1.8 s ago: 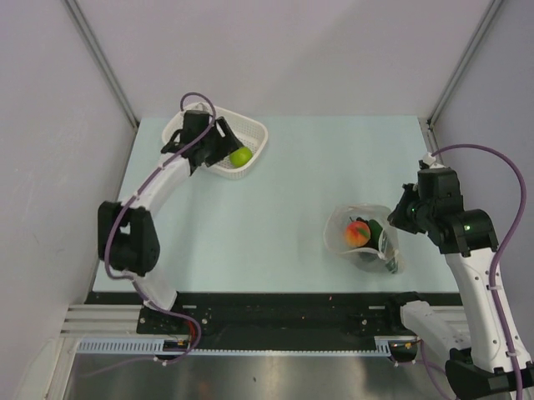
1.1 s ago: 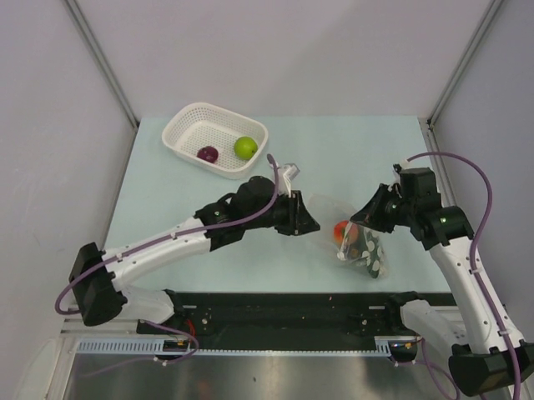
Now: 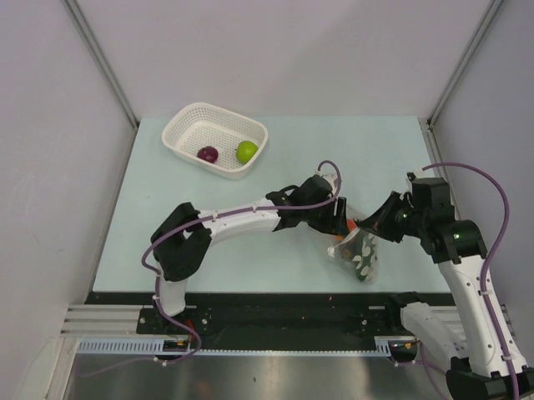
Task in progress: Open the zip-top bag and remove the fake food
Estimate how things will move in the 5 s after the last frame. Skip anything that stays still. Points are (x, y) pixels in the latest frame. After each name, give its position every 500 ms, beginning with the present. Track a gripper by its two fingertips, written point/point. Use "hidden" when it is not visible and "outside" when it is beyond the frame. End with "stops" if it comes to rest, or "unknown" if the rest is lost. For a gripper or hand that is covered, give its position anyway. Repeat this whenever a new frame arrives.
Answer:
clear zip-top bag with white dots: (351, 242) (351, 243) (350, 243) (351, 243) (352, 240) (352, 235) (351, 231) stops
orange-red fake peach: (346, 230) (346, 231) (347, 231) (348, 230) (349, 226) (346, 220) (339, 213) (305, 203) (242, 192) (193, 173) (164, 156)
robot's left gripper: (332, 230)/(348, 233) (331, 234)/(352, 235) (333, 234)/(353, 231) (340, 228)/(349, 225) (346, 222)/(346, 222) (344, 217)/(344, 217) (337, 216)/(337, 216) (305, 178)/(305, 178) (242, 127)/(243, 126) (185, 175)/(206, 164) (140, 159)/(154, 144)
robot's right gripper: (361, 225)/(361, 225) (361, 227)/(361, 227) (361, 230)/(361, 230) (362, 234)/(362, 234) (363, 235)/(363, 235) (366, 230)/(366, 230) (369, 224)/(369, 224) (367, 227)/(367, 227) (371, 224)/(371, 224) (372, 218)/(372, 218) (371, 217)/(371, 217)

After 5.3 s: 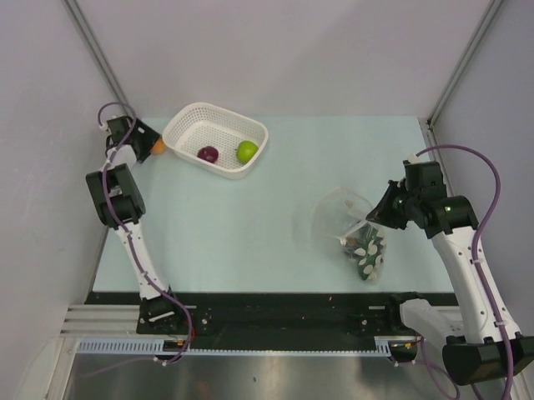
clear zip-top bag with white dots: (350, 230) (350, 230) (350, 230) (350, 230) (350, 230) (350, 232) (350, 233) (347, 234) (344, 239) (341, 248) (342, 253)
orange-red fake peach: (155, 145) (154, 140) (150, 129) (171, 127) (213, 152) (218, 151) (234, 161) hidden (237, 162) stops
dark green fake cucumber: (369, 253) (369, 253) (369, 253) (369, 253) (369, 253) (370, 253) (370, 253) (370, 254) (367, 256) (357, 258) (353, 258)
dark brown round fake fruit: (354, 247) (354, 247) (354, 247) (354, 247) (354, 247) (355, 247) (355, 248) (354, 249) (350, 251) (343, 255) (343, 262)
robot's left gripper: (150, 153)/(160, 137) (152, 144)/(158, 134) (145, 136)/(153, 123) (155, 127)/(164, 115) (208, 157)/(221, 148) (210, 156)/(225, 145) (207, 150)/(227, 138) (267, 171)/(286, 173) (329, 228)/(337, 231) (335, 235)/(342, 238) (340, 251)/(351, 254)
robot's right gripper: (369, 217)/(369, 217) (369, 217)/(369, 217) (369, 217)/(369, 217) (369, 217)/(369, 217) (371, 220)/(371, 220) (373, 220)/(373, 220) (372, 220)/(372, 220) (365, 222)/(365, 222) (357, 225)/(357, 225) (349, 226)/(349, 226) (357, 234)/(357, 234)

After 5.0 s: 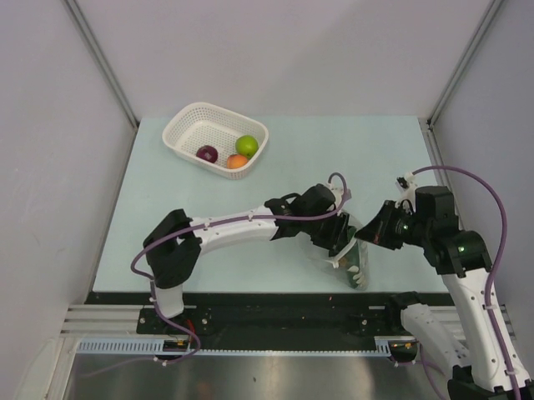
clear zip-top bag with white dots: (341, 253) (345, 254) (350, 255) (352, 255) (353, 253) (350, 252) (345, 252) (344, 245) (348, 244) (351, 244) (354, 244)
dark green fake cucumber: (353, 258) (354, 259) (355, 262) (354, 260) (352, 254) (347, 247) (354, 224) (304, 151) (240, 140) (220, 135) (214, 134)
dark brown round fake fruit: (343, 262) hidden hidden hidden (352, 270) (349, 272) (342, 268) (339, 262) stops
robot's left gripper: (340, 250)/(350, 253) (348, 251)/(361, 255) (353, 250)/(369, 254) (355, 251)/(364, 254) (351, 242)/(360, 247) (347, 239)/(355, 245) (353, 211)/(361, 217) (290, 134)/(298, 132) (219, 134)/(222, 125) (210, 141)/(211, 131) (204, 137)/(206, 127)
robot's right gripper: (356, 234)/(356, 234) (363, 240)/(363, 240) (367, 246)/(367, 246) (370, 246)/(370, 246) (373, 241)/(373, 241) (372, 236)/(372, 236) (368, 237)/(368, 237) (369, 236)/(369, 236) (374, 234)/(374, 234) (382, 237)/(382, 237) (384, 238)/(384, 238)

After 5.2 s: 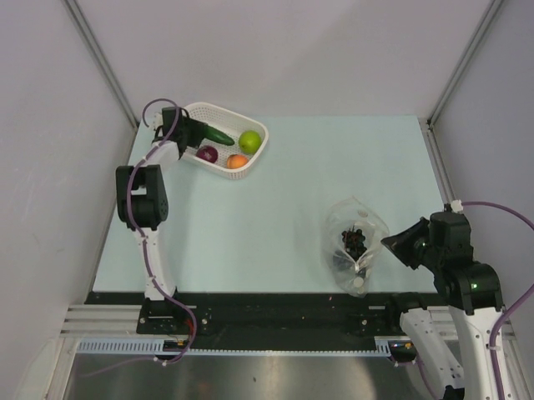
clear zip-top bag with white dots: (355, 244) (355, 244) (353, 244) (350, 247) (349, 252) (350, 259) (349, 264) (344, 272) (336, 281) (332, 263) (330, 260)
dark brown round fake fruit: (342, 260) (342, 260) (342, 260) (341, 261) (340, 264) (340, 267) (341, 270) (332, 276) (327, 281) (325, 272) (326, 266)
robot's left gripper: (203, 137)/(206, 125) (203, 136)/(208, 118) (221, 126)/(241, 113) (273, 165)/(297, 174) (332, 233)/(350, 256) (343, 241)/(356, 251) (336, 250)/(353, 263) (321, 250)/(340, 262) (319, 252)/(336, 263) (308, 242)/(327, 252) (305, 244)/(320, 252)
robot's right gripper: (385, 240)/(385, 240) (385, 242)/(385, 242) (383, 239)/(383, 239) (376, 244)/(376, 244) (370, 245)/(370, 245) (370, 247)/(370, 247) (373, 254)/(373, 254) (352, 245)/(352, 245) (352, 246)/(352, 246) (348, 233)/(348, 233) (345, 227)/(345, 227)

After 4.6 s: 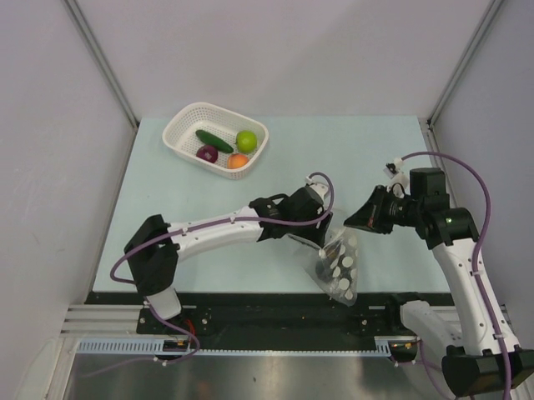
dark brown round fake fruit: (325, 269) (327, 265) (328, 262) (331, 256) (332, 247) (327, 233) (267, 177) (242, 149) (232, 125) (229, 130) (229, 131)
robot's left gripper: (303, 234)/(323, 243) (308, 250)/(323, 259) (313, 254)/(330, 264) (323, 260)/(327, 263) (326, 247)/(331, 251) (320, 236)/(325, 240) (259, 180)/(265, 178) (230, 150)/(234, 146) (230, 130)/(233, 124) (228, 138)/(233, 123) (226, 131)/(235, 118)
robot's right gripper: (346, 223)/(346, 223) (346, 237)/(346, 237) (347, 238)/(347, 238) (350, 244)/(350, 244) (357, 248)/(357, 248) (358, 255)/(358, 255) (359, 253)/(359, 253) (362, 249)/(362, 249) (366, 248)/(366, 248) (365, 246)/(365, 246) (362, 244)/(362, 244)

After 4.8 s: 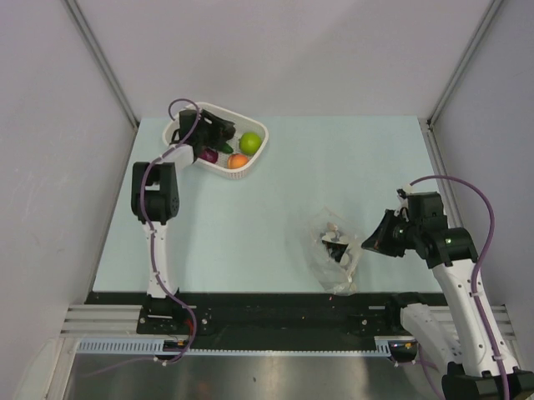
robot's left gripper: (226, 138)/(232, 124) (247, 128)/(260, 120) (308, 204)/(313, 205) (336, 230)/(339, 230) (340, 232)/(345, 230) (334, 232)/(338, 231) (320, 229)/(331, 227) (323, 242)/(334, 240) (327, 248)/(339, 247) (333, 251)/(341, 250) (333, 246)/(333, 246)
robot's right gripper: (364, 245)/(364, 245) (361, 241)/(361, 241) (358, 237)/(358, 237) (361, 238)/(361, 238) (361, 237)/(361, 237) (349, 230)/(349, 230) (340, 221)/(340, 221) (348, 239)/(348, 239) (353, 245)/(353, 245) (358, 248)/(358, 248) (360, 249)/(360, 249)

